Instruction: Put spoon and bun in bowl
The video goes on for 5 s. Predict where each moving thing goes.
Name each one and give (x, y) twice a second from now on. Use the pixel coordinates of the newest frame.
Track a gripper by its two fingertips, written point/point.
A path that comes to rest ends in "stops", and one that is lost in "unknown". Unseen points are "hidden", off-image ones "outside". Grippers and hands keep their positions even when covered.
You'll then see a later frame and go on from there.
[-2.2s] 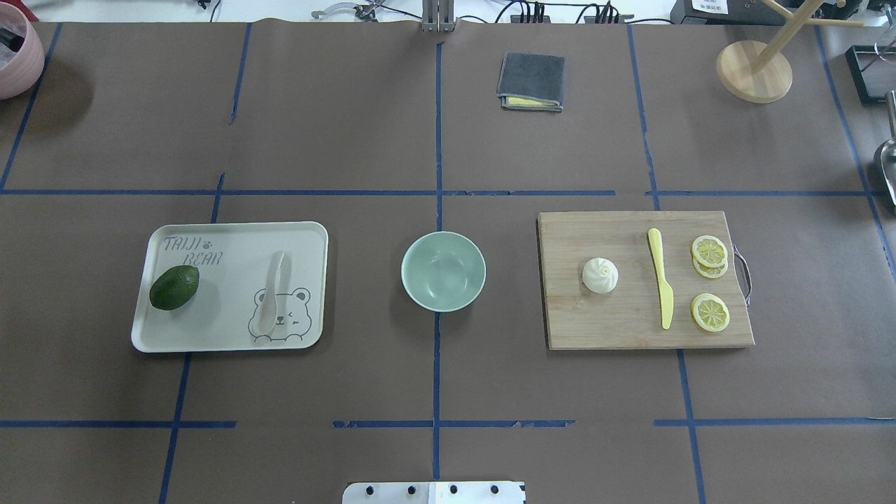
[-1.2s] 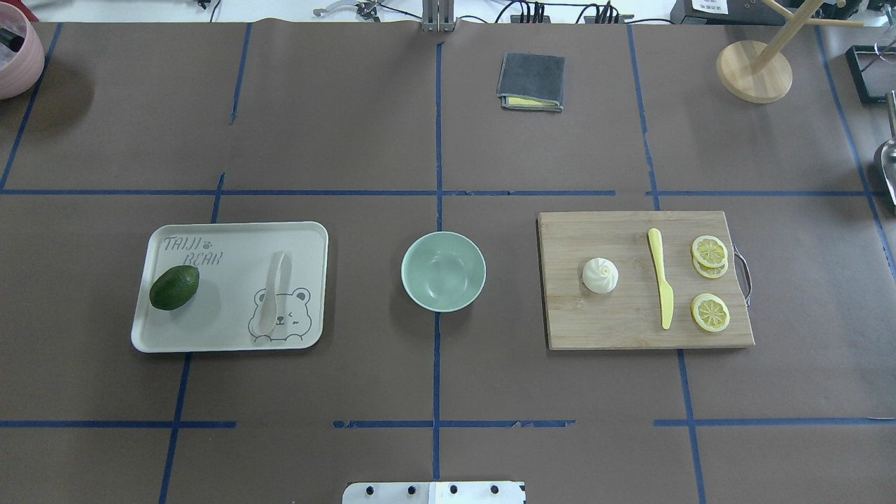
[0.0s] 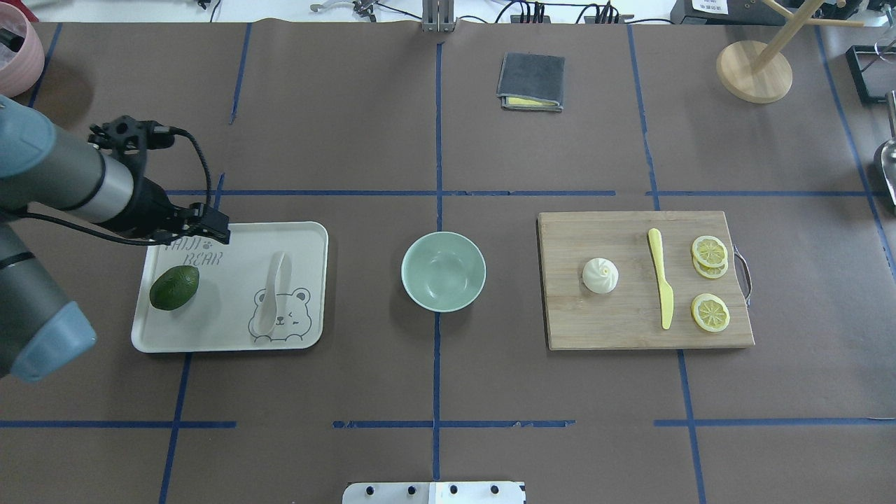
white ceramic spoon: (273, 295) (273, 295) (273, 295) (273, 295) (273, 295) (273, 293) (329, 277) (388, 265) (421, 265) (429, 263) (437, 261)
robot's left gripper: (201, 248)/(253, 246) (241, 267)/(289, 264) (252, 280)/(292, 279) (260, 286)/(293, 285) (273, 286)/(283, 286) (275, 269)/(285, 269) (324, 238)/(333, 236) (385, 243)/(394, 240) (418, 244)/(427, 241) (435, 243)/(443, 240) (416, 240)/(453, 222)
robot's right gripper: outside outside outside (891, 148)/outside (888, 148)/outside (850, 155)/outside (766, 159)/(819, 171) (688, 167)/(741, 179) (636, 192)/(690, 201) (602, 213)/(656, 220) (582, 242)/(634, 245)

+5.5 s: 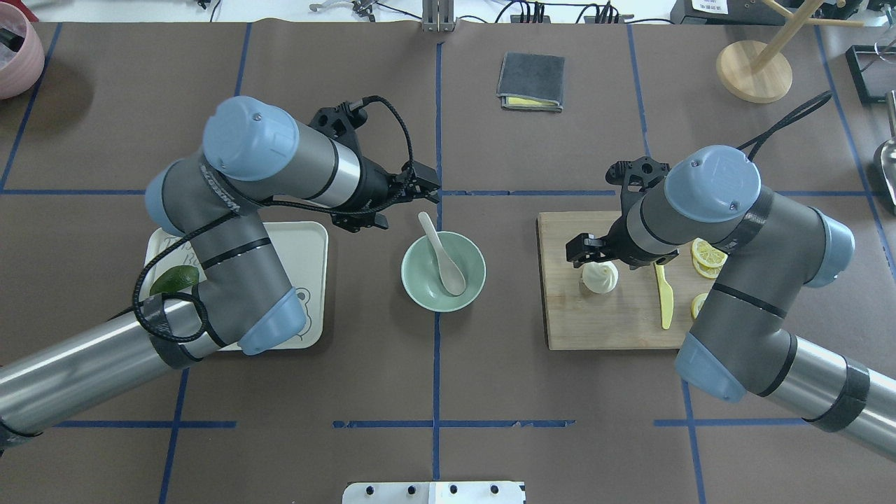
white steamed bun: (599, 276) (598, 276) (592, 273) (566, 248) (505, 243) (450, 257) (424, 263) (430, 275) stops
robot's left gripper: (367, 213)/(415, 190) (310, 181)/(360, 161) (184, 136)/(236, 128) (21, 124)/(75, 138) outside outside outside outside outside outside outside
robot's right gripper: (577, 265)/(628, 266) (585, 272)/(610, 272) (587, 267)/(596, 267) (560, 236)/(567, 236) (493, 229)/(498, 229) (445, 249)/(451, 249) (421, 253)/(454, 252) (413, 242)/(468, 241) (458, 210)/(513, 213) (567, 166)/(620, 166) (689, 150)/(741, 143)

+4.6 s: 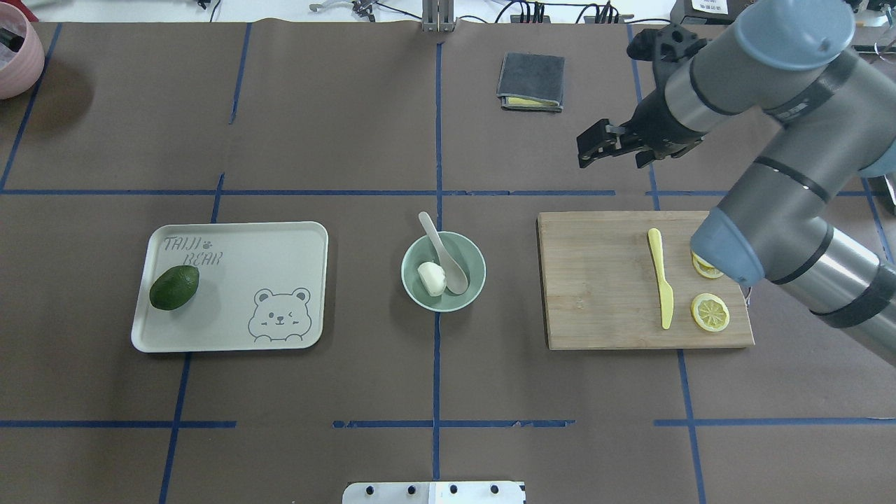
robot's right gripper: (581, 162)/(634, 162) (707, 149)/(758, 141) (847, 143)/outside outside outside outside outside outside outside stops

